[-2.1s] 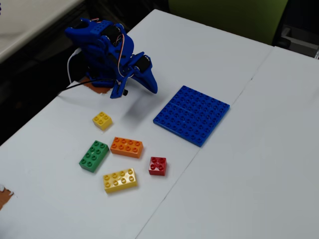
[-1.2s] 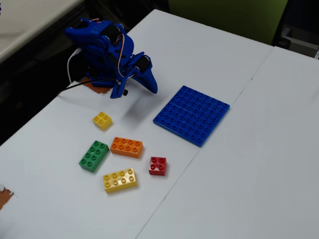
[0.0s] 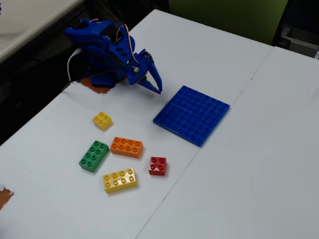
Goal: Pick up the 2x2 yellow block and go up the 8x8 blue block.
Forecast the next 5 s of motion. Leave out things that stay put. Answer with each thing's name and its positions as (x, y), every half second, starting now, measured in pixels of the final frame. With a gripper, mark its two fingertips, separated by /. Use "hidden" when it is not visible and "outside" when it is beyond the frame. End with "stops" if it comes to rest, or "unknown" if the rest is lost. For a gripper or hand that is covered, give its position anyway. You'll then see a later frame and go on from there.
small yellow 2x2 block: (102, 121) (102, 121) (102, 121) (102, 121) (102, 121) (109, 108) (116, 95) (124, 82) (144, 50) (164, 17) (178, 39)
gripper: (161, 96)/(161, 96) (148, 96)/(148, 96) (119, 95)/(125, 91) (96, 115)/(107, 104) (95, 126)/(108, 114) (101, 128)/(113, 117) (100, 124)/(106, 117) (117, 91)/(125, 85) (162, 61)/(170, 54) (160, 27)/(168, 19) (189, 70)/(196, 64)

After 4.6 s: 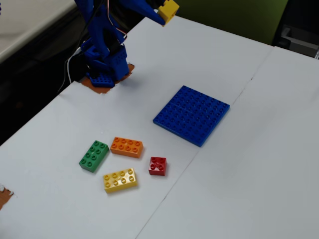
small yellow 2x2 block: (168, 11) (180, 46) (192, 81) (191, 88) (189, 88) stops
gripper: (168, 28)/(175, 21) (190, 77)/(198, 71) (189, 97)/(197, 91) (185, 99)/(192, 94) (182, 97)/(189, 91) stops

